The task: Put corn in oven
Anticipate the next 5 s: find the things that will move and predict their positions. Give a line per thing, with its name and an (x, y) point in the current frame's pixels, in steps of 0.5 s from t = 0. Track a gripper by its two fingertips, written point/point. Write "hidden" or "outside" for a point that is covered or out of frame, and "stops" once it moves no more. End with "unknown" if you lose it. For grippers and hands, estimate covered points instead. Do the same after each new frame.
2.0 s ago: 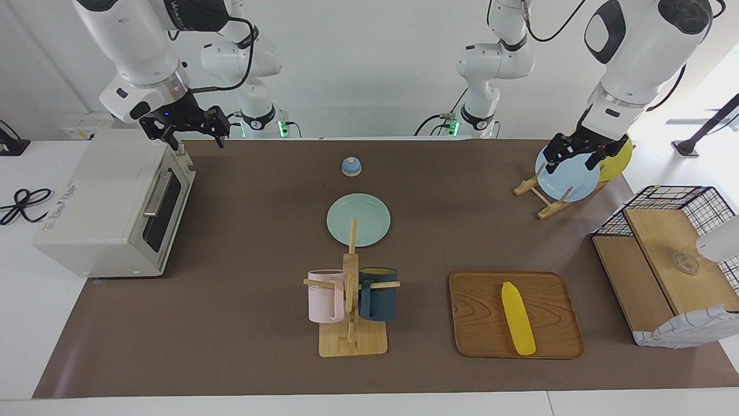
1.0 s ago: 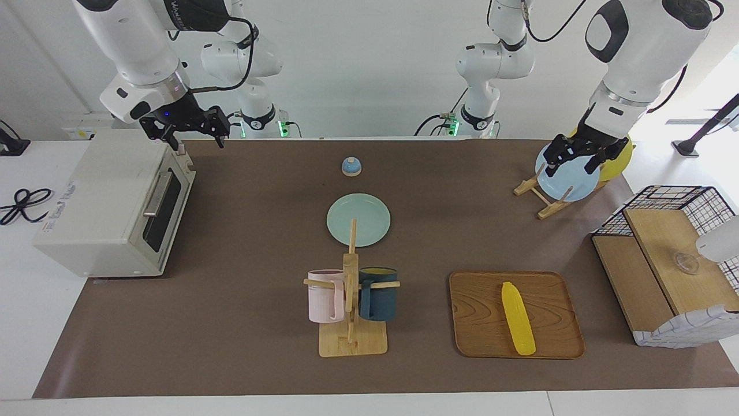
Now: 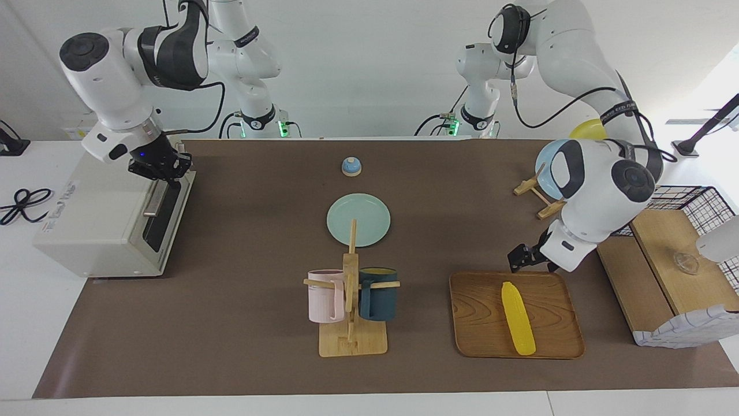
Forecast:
yellow corn cob: (517, 318) (517, 318) (517, 318) (515, 317) (498, 278) (440, 225) (380, 205) (358, 213) stops
toaster oven door with glass window: (167, 213) (167, 213) (167, 213) (170, 213) (179, 214) (189, 217) (196, 221) (200, 225) stops
robot's left gripper: (516, 270)/(551, 269) (510, 310)/(544, 308) (509, 322)/(541, 321) (510, 326)/(529, 326) (508, 296)/(526, 294) (422, 220)/(440, 217) (365, 209)/(383, 209) (347, 219)/(363, 219) (348, 221)/(366, 221) (364, 215)/(394, 216) (457, 201)/(491, 198)
robot's right gripper: (175, 186)/(175, 186) (161, 192)/(162, 192) (156, 193)/(157, 193) (166, 194)/(167, 194) (200, 203)/(200, 203) (221, 218)/(221, 218) (229, 224)/(229, 224) (235, 230)/(235, 230) (237, 230)/(237, 230) (256, 225)/(259, 225) (320, 207)/(327, 206)

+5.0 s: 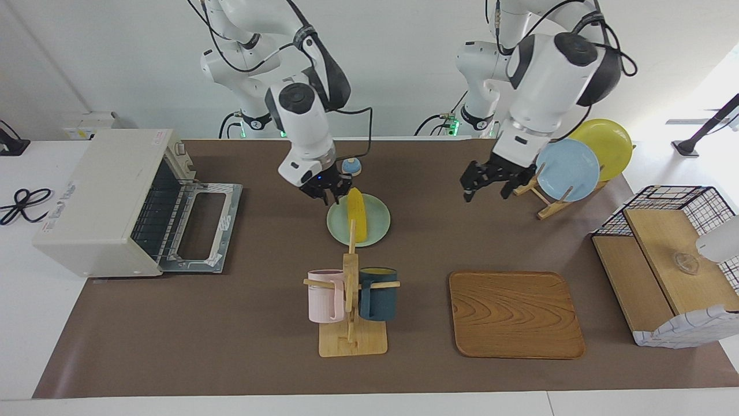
yellow corn cob: (357, 215) (357, 215) (357, 215) (356, 215) (343, 216) (306, 217) (214, 216) (166, 210) (148, 211) (168, 208) (173, 208)
light green plate: (358, 220) (358, 220) (358, 220) (358, 220) (349, 218) (308, 221) (223, 217) (176, 213) (158, 214) (164, 213) (168, 213)
robot's left gripper: (467, 200)/(501, 197) (532, 182)/(568, 179) (535, 174)/(571, 171) (545, 174)/(580, 170) (547, 173)/(583, 169) (549, 166)/(586, 162) stops
robot's right gripper: (326, 205)/(334, 204) (390, 207)/(401, 206) (389, 220)/(400, 220) (385, 220)/(392, 220) (377, 216)/(378, 216) (341, 217)/(342, 218) (253, 209)/(254, 209) (202, 210)/(203, 210) (192, 210)/(195, 210) (197, 209)/(207, 209) (244, 208)/(245, 208)

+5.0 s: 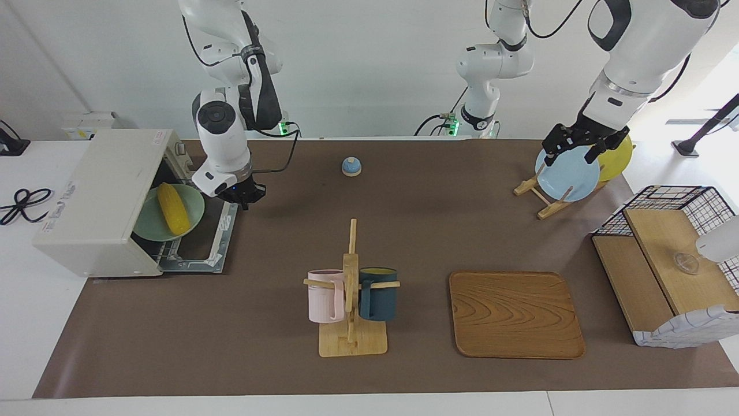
yellow corn cob: (173, 208) (173, 208) (173, 208) (169, 208) (156, 206) (149, 207) stops
light green plate: (169, 213) (169, 213) (169, 213) (165, 212) (153, 210) (143, 211) stops
toaster oven door with glass window: (202, 228) (202, 228) (202, 227) (198, 224) (185, 217) (172, 213) stops
robot's right gripper: (245, 208)/(245, 208) (247, 210)/(247, 210) (244, 208)/(244, 208) (240, 207)/(240, 207) (216, 190)/(217, 190) (169, 178)/(169, 177) (163, 172)/(171, 172) (178, 159)/(208, 156) (172, 160)/(214, 155) (184, 149)/(227, 144) (178, 148)/(220, 145)

